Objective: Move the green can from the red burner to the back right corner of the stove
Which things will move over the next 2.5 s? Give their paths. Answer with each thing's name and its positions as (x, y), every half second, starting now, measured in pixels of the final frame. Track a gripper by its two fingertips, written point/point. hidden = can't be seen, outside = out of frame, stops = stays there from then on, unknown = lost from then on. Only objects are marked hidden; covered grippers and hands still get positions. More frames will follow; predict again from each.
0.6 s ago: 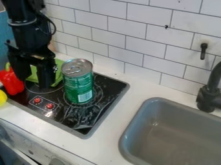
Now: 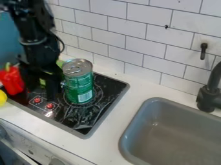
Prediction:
green can: (78, 81) (80, 80) (88, 76) (102, 67) (104, 66) (104, 66)
black robot gripper: (32, 91)/(51, 100) (46, 94)/(66, 103) (68, 87)/(86, 96) (82, 77)/(99, 85) (79, 81)/(97, 88) (68, 78)/(87, 86)

